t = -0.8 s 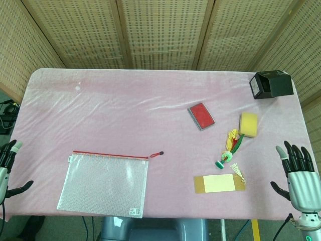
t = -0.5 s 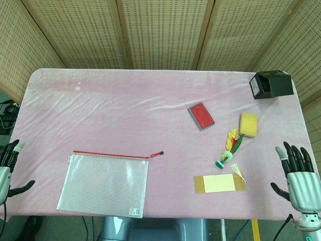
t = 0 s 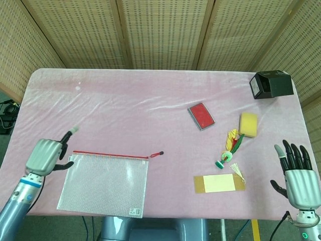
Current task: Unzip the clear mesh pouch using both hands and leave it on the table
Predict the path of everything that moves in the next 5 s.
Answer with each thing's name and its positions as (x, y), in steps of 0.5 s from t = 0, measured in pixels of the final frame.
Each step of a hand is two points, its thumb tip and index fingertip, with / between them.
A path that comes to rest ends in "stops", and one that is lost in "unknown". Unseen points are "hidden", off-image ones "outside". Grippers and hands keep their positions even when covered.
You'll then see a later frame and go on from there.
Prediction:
clear mesh pouch with red zipper: (105, 184) (105, 184) (105, 184) (105, 184) (105, 184) (105, 184) (105, 184) (105, 184) (108, 180) (117, 171) (124, 164)
left robot hand: (73, 163)/(77, 128) (118, 158)/(126, 137) (139, 156)/(144, 146) (147, 156)/(151, 147) (152, 157)/(156, 150) (156, 158)/(160, 153) (157, 157)/(159, 155) (156, 155)/(158, 153) (149, 145)/(150, 143) (151, 136)/(152, 134) (153, 131)/(154, 129)
right robot hand: (271, 181)/(276, 146) (274, 179)/(280, 143) (277, 177)/(284, 142) (279, 175)/(286, 140) (281, 174)/(288, 139) (282, 174)/(291, 138) (282, 174)/(291, 138) (280, 174)/(289, 139) (274, 176)/(279, 141) (235, 168)/(236, 133) (200, 162)/(198, 133)

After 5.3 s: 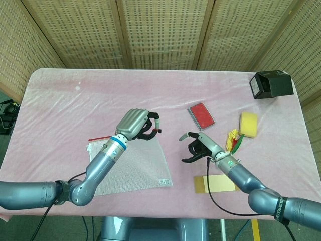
clear mesh pouch with red zipper: (127, 163) (130, 163) (132, 162) (134, 161) (135, 160) (145, 156) (152, 150) (160, 139) (160, 137) (154, 142) (153, 139)
left robot hand: (156, 131)/(157, 128) (160, 131)/(161, 128) (162, 131)/(164, 129) (161, 130)/(162, 128) (156, 130)/(158, 128) (146, 126)/(147, 123) (136, 124)/(137, 122) (108, 121)/(108, 118) (99, 121)/(99, 116) (94, 124)/(93, 103) (67, 129)/(56, 91)
right robot hand: (183, 160)/(180, 140) (164, 154)/(165, 138) (160, 145)/(165, 132) (161, 140)/(165, 132) (164, 137)/(165, 134) (167, 129)/(168, 126) (172, 120)/(173, 118) (190, 113)/(192, 110) (197, 113)/(200, 105) (204, 123)/(213, 93) (239, 137)/(246, 99)

